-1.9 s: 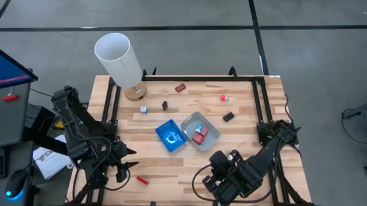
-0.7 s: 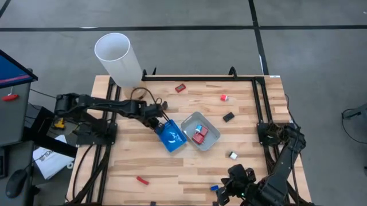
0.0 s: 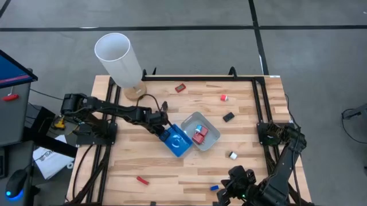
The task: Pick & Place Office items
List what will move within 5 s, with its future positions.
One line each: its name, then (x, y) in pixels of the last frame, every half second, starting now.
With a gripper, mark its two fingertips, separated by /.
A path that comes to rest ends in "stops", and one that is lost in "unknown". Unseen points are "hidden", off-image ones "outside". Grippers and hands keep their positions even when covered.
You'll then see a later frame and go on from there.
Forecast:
robot's left gripper: (163, 133)/(163, 133) (167, 134)/(167, 134) (169, 136)/(169, 136) (170, 137)/(170, 137) (161, 145)/(159, 150) (151, 163)/(145, 173) (152, 160)/(147, 170) (153, 157)/(148, 166) (152, 156)/(147, 165) (152, 156)/(147, 166) (150, 161)/(144, 171)
robot's right gripper: (222, 181)/(222, 181) (221, 181)/(221, 181) (220, 181)/(220, 181) (219, 181)/(219, 181) (223, 180)/(225, 179) (228, 169)/(237, 160) (239, 165)/(246, 156) (232, 158)/(238, 149) (232, 159)/(238, 151) (230, 158)/(234, 153) (230, 161)/(233, 158)

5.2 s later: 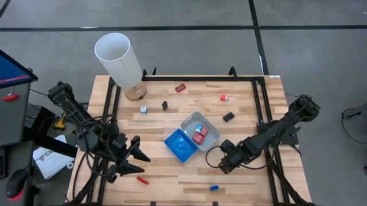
robot's left gripper: (150, 162)/(144, 172) (143, 170)/(139, 180) (148, 157)/(148, 165) (158, 149)/(158, 157) (158, 151)/(157, 159) (158, 152)/(157, 160) (158, 151)/(157, 160) (158, 151)/(157, 159) (159, 150)/(158, 158) (159, 144)/(158, 153) (157, 126)/(157, 134)
robot's right gripper: (226, 162)/(228, 159) (207, 154)/(210, 151) (201, 132)/(204, 130) (204, 139)/(207, 137) (203, 138)/(206, 135) (203, 136)/(206, 134) (202, 136)/(208, 131) (205, 122)/(210, 120) (219, 111)/(224, 109) (235, 102)/(240, 103) (240, 84)/(247, 83)

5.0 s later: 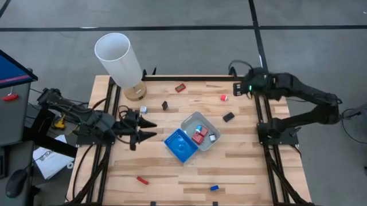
robot's left gripper: (157, 126)/(157, 134) (159, 114)/(160, 121) (162, 119)/(163, 125) (165, 128)/(166, 135) (165, 126)/(166, 133) (164, 125)/(165, 132) (161, 123)/(161, 129) stops
robot's right gripper: (240, 84)/(247, 83) (236, 79)/(241, 76) (226, 85)/(228, 80) (222, 88)/(222, 82) (220, 94)/(221, 87) (221, 96)/(222, 90) (224, 99)/(226, 93) (224, 98)/(225, 92) (224, 100)/(225, 94) (222, 98)/(224, 93) (222, 100)/(223, 97)

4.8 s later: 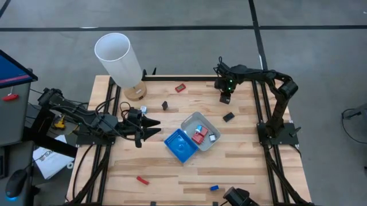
red and white stamp: hidden hidden (218, 111) (208, 124) (197, 137) (197, 137) (198, 137) (198, 137) (207, 138) stops
robot's left gripper: (161, 123)/(161, 129) (160, 123)/(161, 130) (148, 117)/(148, 124) (146, 119)/(147, 126) (146, 122)/(146, 130) (146, 123)/(146, 131) (146, 123)/(146, 131) (146, 123)/(146, 131) (146, 123)/(146, 131) (135, 116)/(139, 122) (134, 110)/(143, 112)
robot's right gripper: (223, 98)/(224, 96) (220, 100)/(221, 98) (217, 107)/(219, 104) (204, 135)/(205, 133) (201, 134)/(204, 132) (204, 133)/(207, 131) (203, 130)/(206, 127) (198, 129)/(202, 126) (198, 129)/(202, 126) (201, 130)/(205, 126) (201, 127)/(205, 124)

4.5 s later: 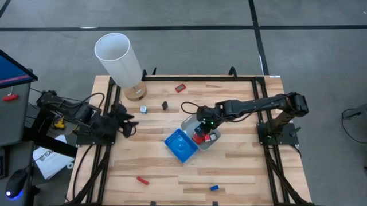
blue and white stamp: (143, 110) (143, 110) (143, 110) (143, 110) (143, 110) (143, 110) hidden (165, 137) (172, 136) (183, 128) (192, 127)
robot's left gripper: (135, 116)/(139, 122) (134, 110)/(143, 112) (141, 108)/(150, 111) (137, 108)/(147, 109) (137, 108)/(146, 109) (140, 109)/(147, 109) (150, 116)/(154, 118) (161, 135)/(162, 139) (173, 137)/(173, 141) (187, 127)/(188, 131) (194, 129)/(195, 133)
robot's right gripper: (201, 130)/(205, 126) (201, 127)/(205, 124) (203, 116)/(206, 113) (205, 112)/(208, 110) (204, 114)/(206, 111) stops

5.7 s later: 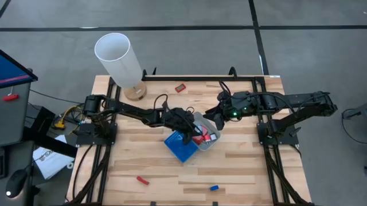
robot's left gripper: (199, 131)/(200, 135) (199, 129)/(200, 135) (201, 128)/(202, 134) (202, 128)/(203, 133) (202, 132)/(202, 136) (184, 119)/(185, 123) (159, 133)/(159, 136) (163, 134)/(164, 139) (164, 107)/(168, 114) (155, 104)/(162, 109) (162, 105)/(168, 111)

